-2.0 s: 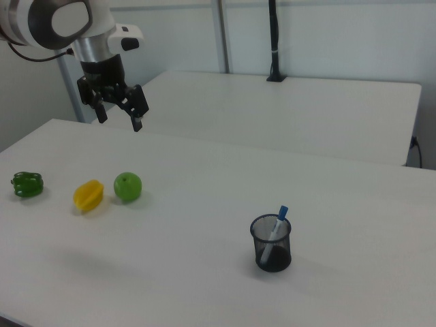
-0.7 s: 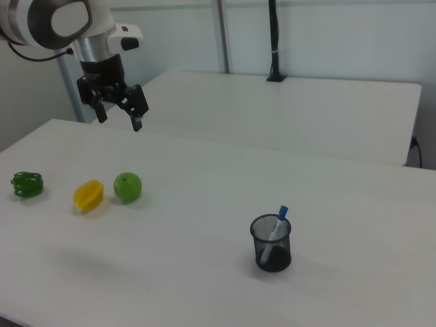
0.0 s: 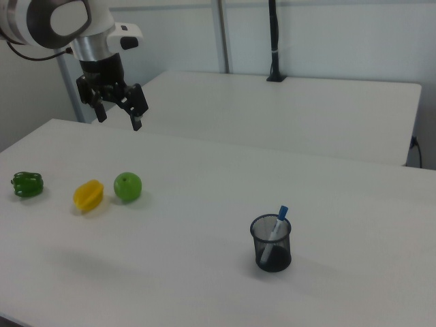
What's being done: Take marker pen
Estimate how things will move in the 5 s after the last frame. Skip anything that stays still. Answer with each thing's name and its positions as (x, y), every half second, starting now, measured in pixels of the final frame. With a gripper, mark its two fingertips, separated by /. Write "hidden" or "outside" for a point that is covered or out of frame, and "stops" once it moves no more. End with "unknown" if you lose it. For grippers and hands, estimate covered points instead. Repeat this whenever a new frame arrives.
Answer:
gripper: (137, 128)/(106, 121) (137, 127)/(105, 120) (141, 126)/(109, 118) (179, 115)/(148, 107) (231, 132)/(201, 121) (259, 159)/(236, 149) (273, 185)/(256, 177) (287, 204)/(273, 198) (288, 216)/(274, 209) (292, 217)/(278, 211) (289, 216)/(283, 214)

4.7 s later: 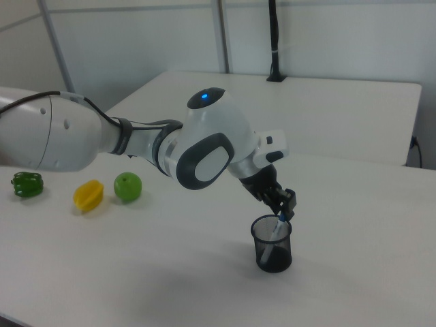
blue and white marker pen: (274, 236) (271, 220) (269, 204) (235, 171) (181, 159) (127, 149) (117, 168) (122, 196) (127, 218) (130, 223) (133, 228)
gripper: (291, 217)/(279, 212) (290, 215)/(284, 212) (284, 182)/(278, 180) (256, 149)/(250, 146) (188, 132)/(182, 129) (141, 126)/(135, 123) (118, 152)/(112, 149) (128, 183)/(123, 181) (141, 199)/(136, 198) (146, 205)/(141, 204) (150, 210)/(137, 206)

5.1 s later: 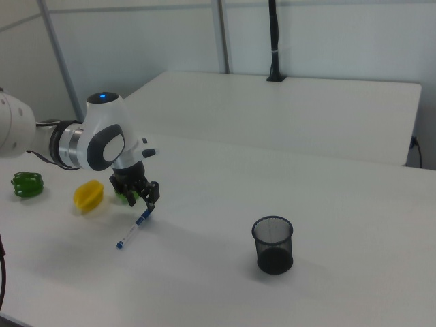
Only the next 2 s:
gripper: (151, 210)/(135, 205) (155, 197)/(130, 190) (138, 157)/(115, 147) (108, 136)/(89, 125) (116, 123)/(90, 113)

